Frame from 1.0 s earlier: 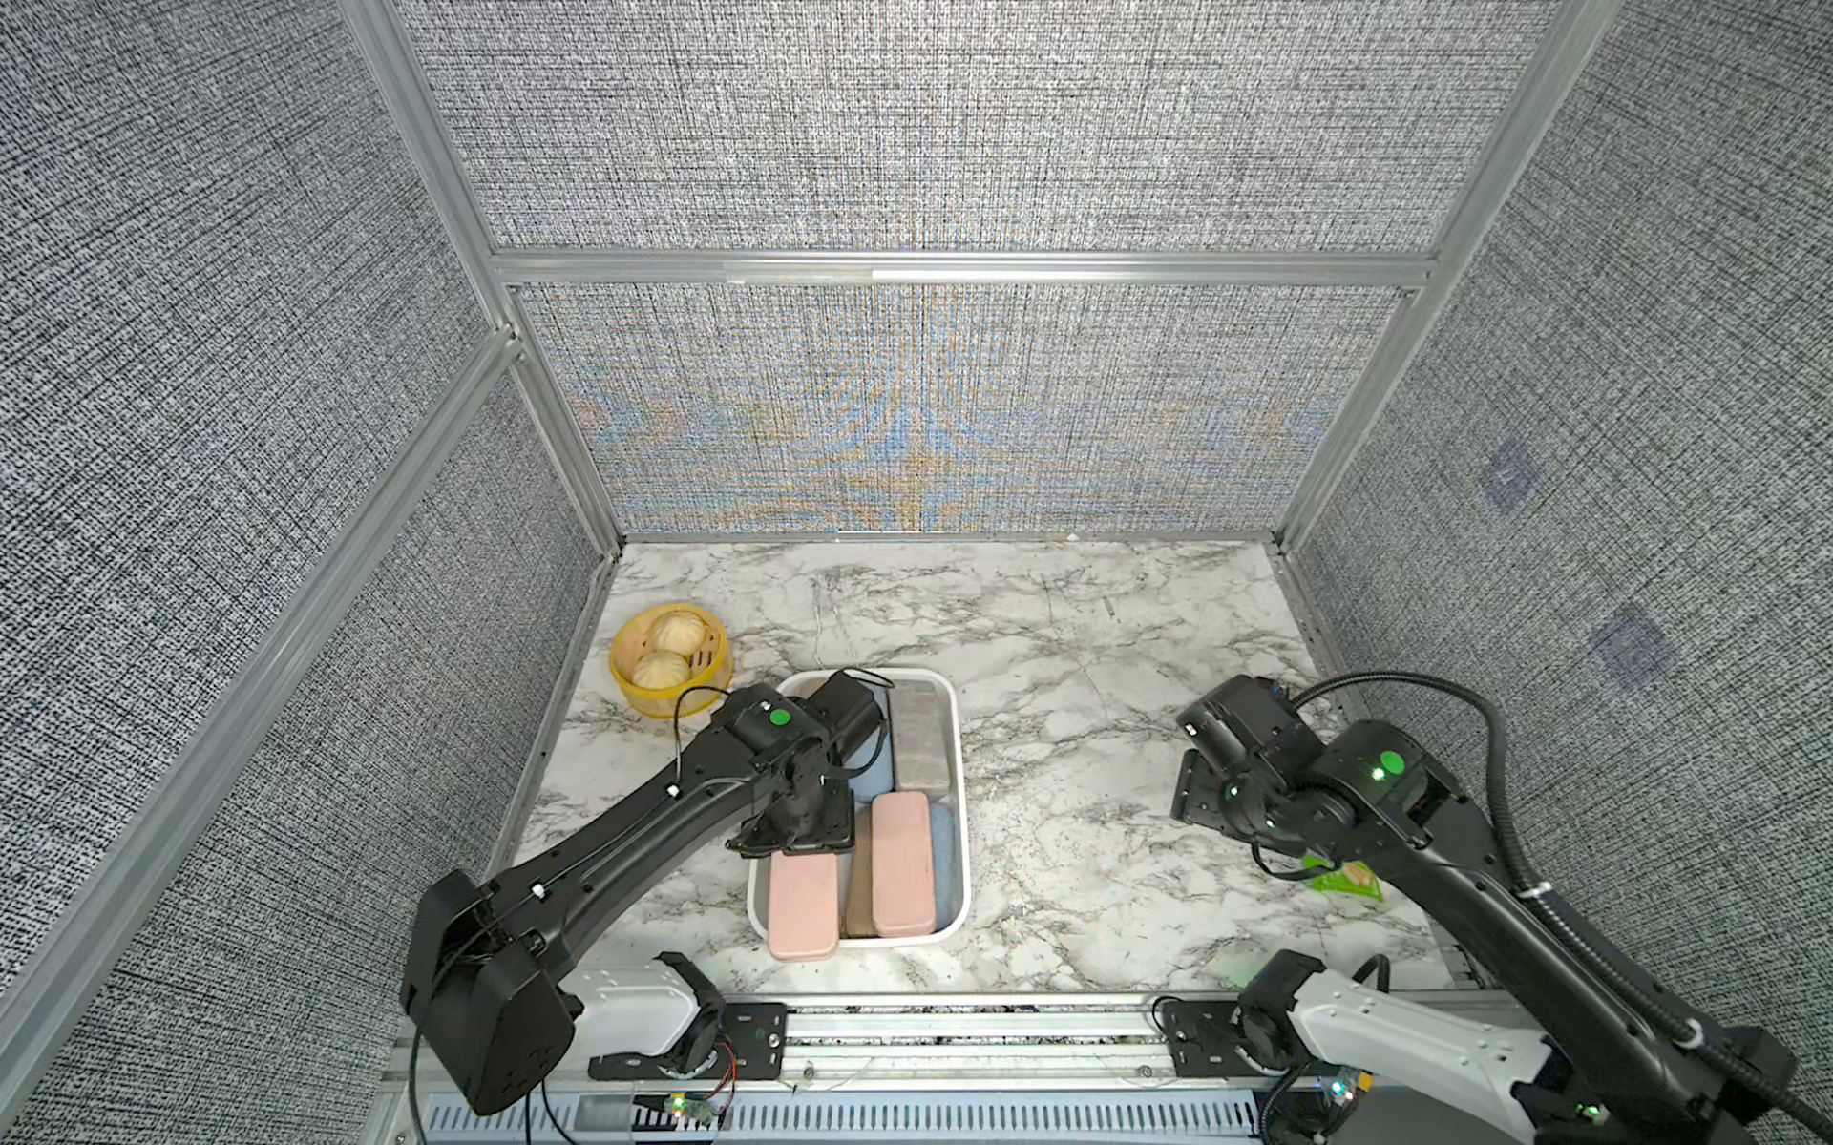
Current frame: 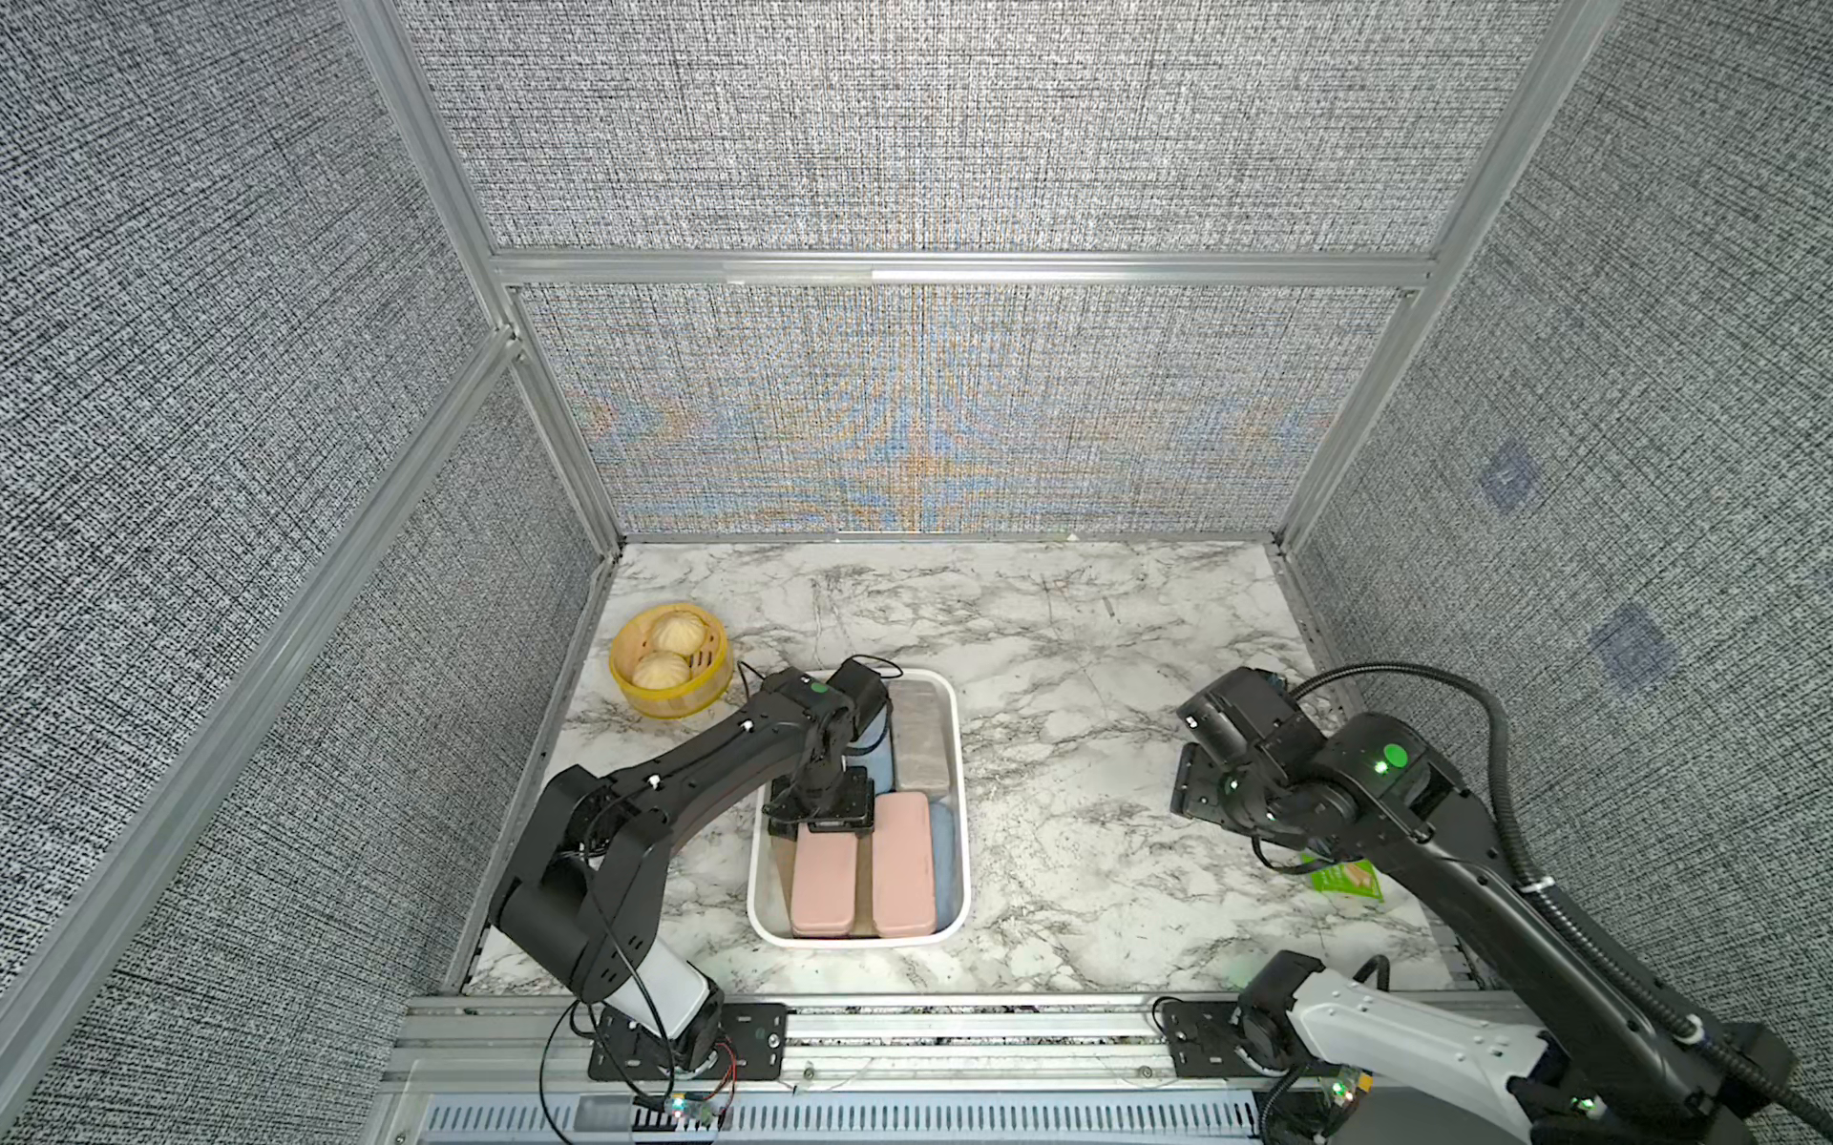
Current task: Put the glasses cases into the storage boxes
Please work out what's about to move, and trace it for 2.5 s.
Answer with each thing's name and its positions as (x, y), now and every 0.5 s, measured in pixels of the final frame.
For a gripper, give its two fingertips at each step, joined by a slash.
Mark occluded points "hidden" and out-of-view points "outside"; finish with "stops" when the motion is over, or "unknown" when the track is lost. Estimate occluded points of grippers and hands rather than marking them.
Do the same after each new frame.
robot's left gripper: (799, 836)/(858, 834) (776, 773)/(858, 767) (648, 724)/(725, 710) (613, 727)/(684, 708) (632, 706)/(704, 685) (655, 702)/(727, 690)
robot's right gripper: (1180, 786)/(1248, 806) (1176, 735)/(1260, 760) (1173, 743)/(1257, 750) (1205, 725)/(1281, 738) (1156, 695)/(1223, 697) (1149, 693)/(1216, 692)

